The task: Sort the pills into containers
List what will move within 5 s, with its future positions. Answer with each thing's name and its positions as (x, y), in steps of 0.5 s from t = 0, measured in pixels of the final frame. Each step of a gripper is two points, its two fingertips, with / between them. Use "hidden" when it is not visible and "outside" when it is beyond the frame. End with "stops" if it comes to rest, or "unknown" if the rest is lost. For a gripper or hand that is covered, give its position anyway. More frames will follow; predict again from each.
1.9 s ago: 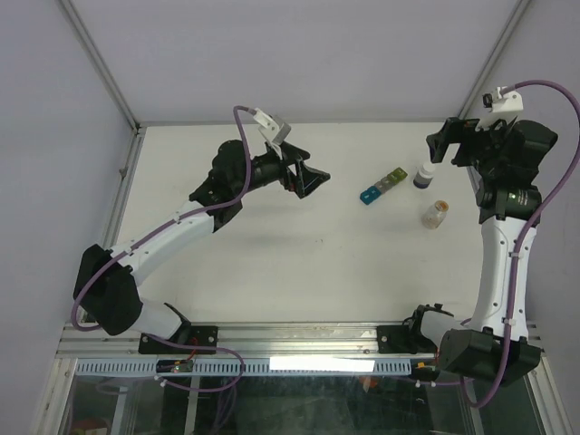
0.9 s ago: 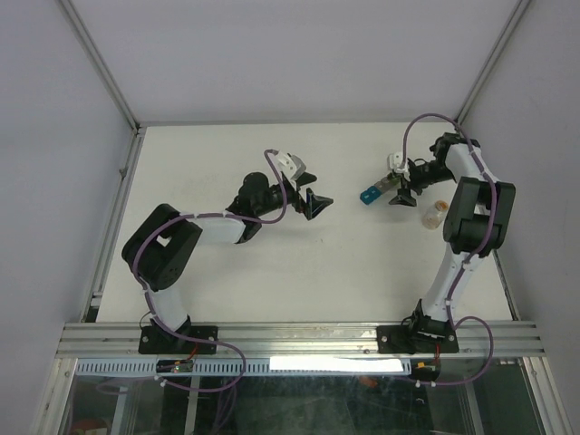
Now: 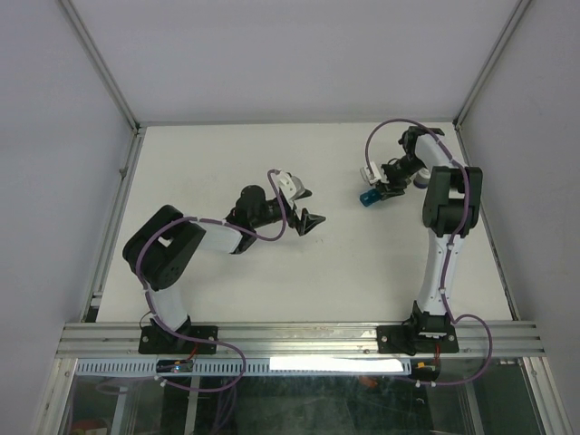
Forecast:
multicoloured weekly pill organizer: (384, 188) (366, 241) (371, 256) (371, 256) (371, 256) (370, 256) (359, 250) (349, 244) (344, 242) stops
robot's left gripper: (312, 194)/(325, 218) (321, 231)/(331, 262) (318, 264)/(326, 295) (323, 265)/(330, 290) (324, 266)/(332, 290) (323, 264)/(331, 287) (313, 255)/(325, 277) (319, 244)/(333, 254) (332, 230)/(344, 231) (340, 228)/(343, 227) (339, 231)/(342, 230)
robot's right gripper: (382, 199)/(377, 188) (361, 245)/(358, 233) (362, 273)/(360, 246) (349, 274)/(343, 248) (346, 271)/(342, 255) (346, 272)/(342, 258) (334, 248)/(336, 236) (322, 219)/(331, 213) (322, 217)/(332, 213) (322, 214)/(332, 210) (327, 214)/(335, 212)

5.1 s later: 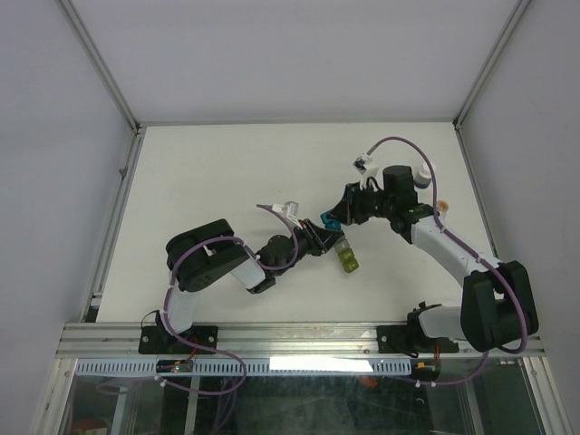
multicoloured weekly pill organizer: (340, 243) (336, 245) (336, 246) (336, 247) (337, 248) (336, 247) (331, 245) (331, 249) (330, 257) (328, 263) (327, 263)
robot's left gripper: (338, 232)/(341, 231) (333, 236)/(336, 236) (333, 237)/(336, 237) (334, 238)/(338, 237) (335, 238)/(339, 237) (335, 238)/(338, 237) (325, 239)/(328, 235) (325, 246)/(332, 236) (321, 261)/(332, 245) (319, 270)/(329, 256) (306, 280)/(322, 276)
robot's right gripper: (328, 215)/(335, 212) (337, 212)/(347, 209) (321, 221)/(337, 209) (331, 215)/(345, 208) (339, 214)/(351, 208) (342, 214)/(360, 205) (345, 213)/(361, 201) (345, 214)/(359, 202) (344, 216)/(358, 204) (342, 223)/(354, 208) (340, 263)/(339, 246)

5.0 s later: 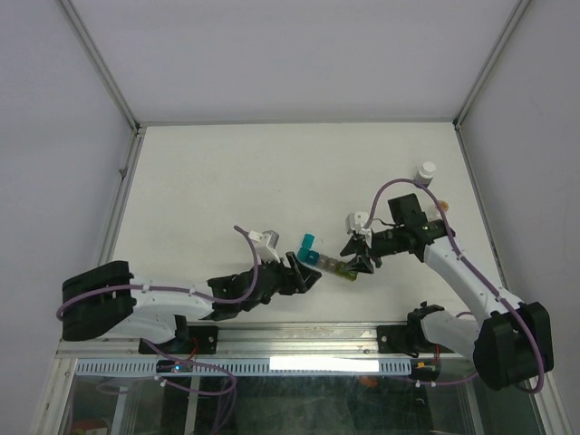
multicoloured weekly pill organizer: (327, 263) (327, 264) (329, 259) (330, 257) (329, 254) (328, 249) stops
robot's left gripper: (302, 272)/(319, 272) (278, 220)/(296, 225) (276, 216)/(294, 222) (278, 203)/(301, 214) (273, 199)/(297, 211) (260, 200)/(285, 211) (263, 202)/(288, 214) (297, 176)/(318, 194) (361, 128)/(374, 156) (351, 163)/(361, 191) (348, 166)/(359, 195)
robot's right gripper: (341, 268)/(339, 255) (331, 288)/(331, 287) (333, 269)/(333, 268) (332, 275)/(332, 272) (329, 275)/(329, 275) (319, 259)/(320, 258) (326, 258)/(327, 255) (373, 207)/(387, 194) (418, 159)/(442, 151) (422, 160)/(444, 156) (422, 168)/(436, 166)

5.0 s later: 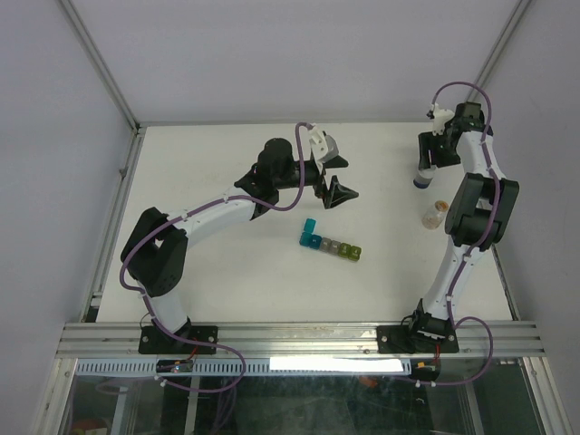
white pill bottle with dark label: (424, 176) (419, 177) (382, 182) (360, 190) (347, 193) (346, 195) (344, 200) (342, 200) stops
white bottle cap: (428, 168) (424, 167) (393, 177) (372, 185) (360, 189) (359, 192) (359, 197) (358, 197) (357, 198) (356, 199) (356, 202)
robot's left gripper: (349, 165)/(359, 194) (349, 166)/(359, 196) (347, 166)/(356, 195) (351, 170)/(357, 197) (353, 183)/(356, 206) (356, 189)/(357, 199) (354, 202)/(352, 216) stops
robot's right gripper: (421, 168)/(438, 165) (421, 168)/(432, 167) (388, 174)/(397, 171) (365, 182)/(370, 180) (357, 185)/(362, 182) (356, 186)/(361, 183) (356, 208)/(356, 197) (360, 213)/(365, 188) (355, 202)/(365, 189) (354, 202)/(358, 195) (356, 209)/(353, 196)

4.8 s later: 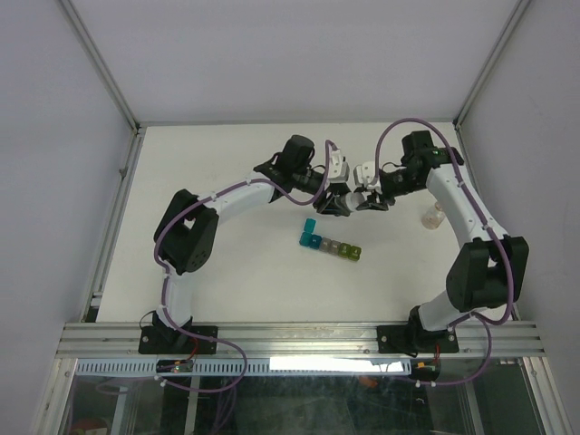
white pill bottle with dark label: (343, 203) (340, 206) (340, 206) (340, 206) (338, 208) (337, 209) (337, 209) (337, 210) (337, 210) (338, 212) (339, 216)
white bottle cap: (357, 201) (355, 204) (354, 204) (354, 205) (352, 207) (351, 209) (350, 209) (350, 209) (350, 210) (350, 212) (351, 217)
robot's left gripper: (353, 201)/(351, 214) (351, 203)/(348, 217) (352, 203)/(349, 216) (352, 202)/(350, 215) (349, 204)/(346, 218) (348, 208)/(344, 221) (347, 208)/(344, 221) (347, 207)/(343, 220) (347, 207)/(344, 220) (348, 209)/(343, 223) (349, 213)/(344, 226)
robot's right gripper: (357, 207)/(354, 195) (361, 217)/(365, 188) (351, 208)/(361, 197) (352, 206)/(357, 200) (353, 211)/(350, 198) (360, 224)/(366, 194) (346, 214)/(357, 201) (350, 208)/(352, 204) (352, 212)/(350, 201) (353, 218)/(351, 206) (354, 221)/(353, 209)

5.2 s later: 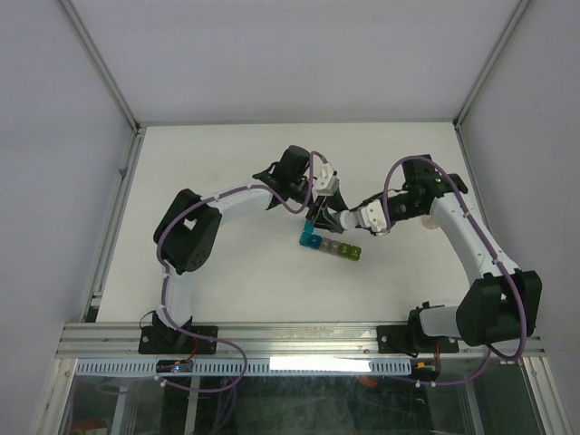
white pill bottle with dark label: (338, 218) (338, 212) (338, 208) (337, 208) (336, 207) (337, 207) (331, 204) (324, 220) (318, 244) (318, 260) (319, 261)
white bottle cap: (351, 219) (352, 212) (351, 208) (350, 207) (348, 206) (377, 193) hidden hidden hidden (371, 199) (371, 199)
robot's left gripper: (349, 217)/(343, 230) (349, 210)/(344, 223) (348, 207)/(343, 220) (348, 206)/(344, 219) (348, 205)/(344, 218) (345, 205)/(342, 218) (336, 200)/(336, 214) (328, 226)/(330, 240) (320, 247)/(320, 262) (323, 261)/(322, 274) (325, 261)/(323, 275)
robot's right gripper: (354, 224)/(350, 213) (359, 233)/(349, 200) (355, 231)/(357, 198) (346, 217)/(352, 190) (348, 209)/(351, 199) (372, 194)/(378, 185) (367, 195)/(376, 192) (356, 199)/(372, 183) (347, 264)/(341, 227) (333, 279)/(322, 249) (325, 269)/(320, 254)

